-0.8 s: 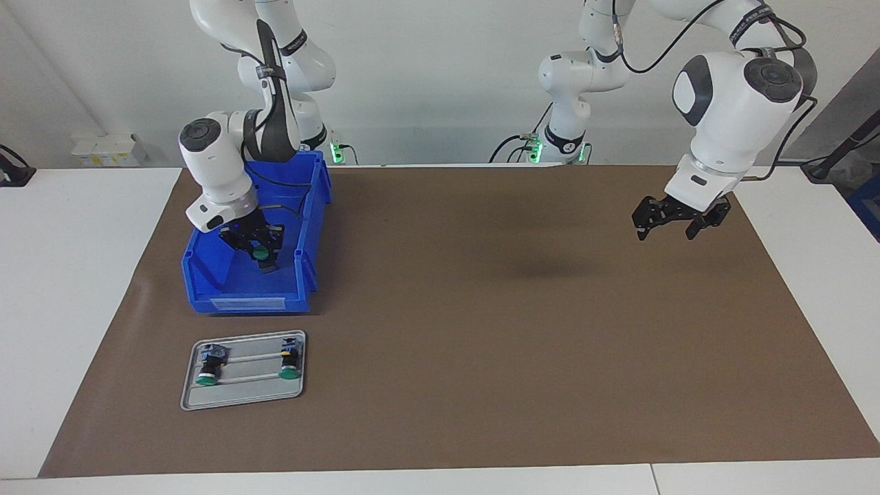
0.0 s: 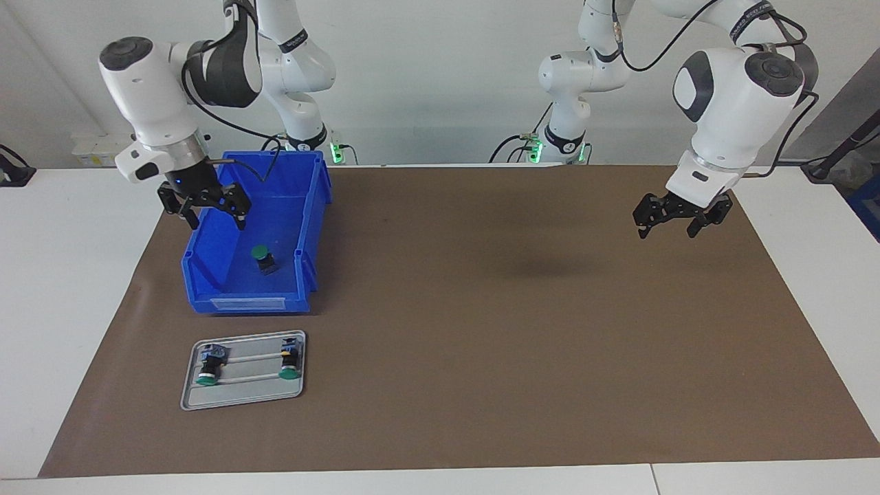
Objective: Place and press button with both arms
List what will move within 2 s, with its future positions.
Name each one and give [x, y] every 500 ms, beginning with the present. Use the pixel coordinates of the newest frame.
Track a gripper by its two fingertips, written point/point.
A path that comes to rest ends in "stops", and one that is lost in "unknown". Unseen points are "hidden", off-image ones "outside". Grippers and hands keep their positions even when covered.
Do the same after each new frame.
robot's right gripper: [190, 222]/[235, 223] [130, 173]/[182, 178] [134, 181]/[184, 188] [144, 182]/[195, 187] [143, 178]/[193, 184]

